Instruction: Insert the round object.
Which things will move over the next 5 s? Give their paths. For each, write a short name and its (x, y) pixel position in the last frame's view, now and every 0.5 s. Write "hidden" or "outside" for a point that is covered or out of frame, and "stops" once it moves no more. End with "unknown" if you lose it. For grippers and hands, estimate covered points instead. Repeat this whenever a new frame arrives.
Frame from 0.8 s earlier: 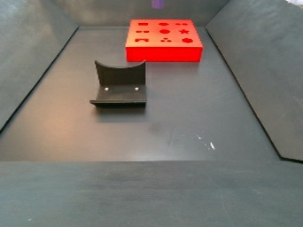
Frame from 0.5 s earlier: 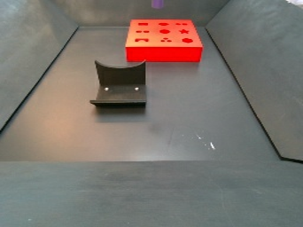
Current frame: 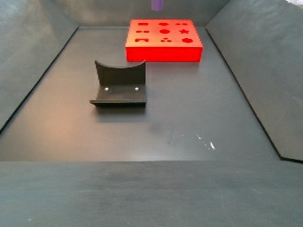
purple cylindrical peg: (158, 5) (158, 6) (160, 9) (162, 11) (165, 13) (167, 15) stops

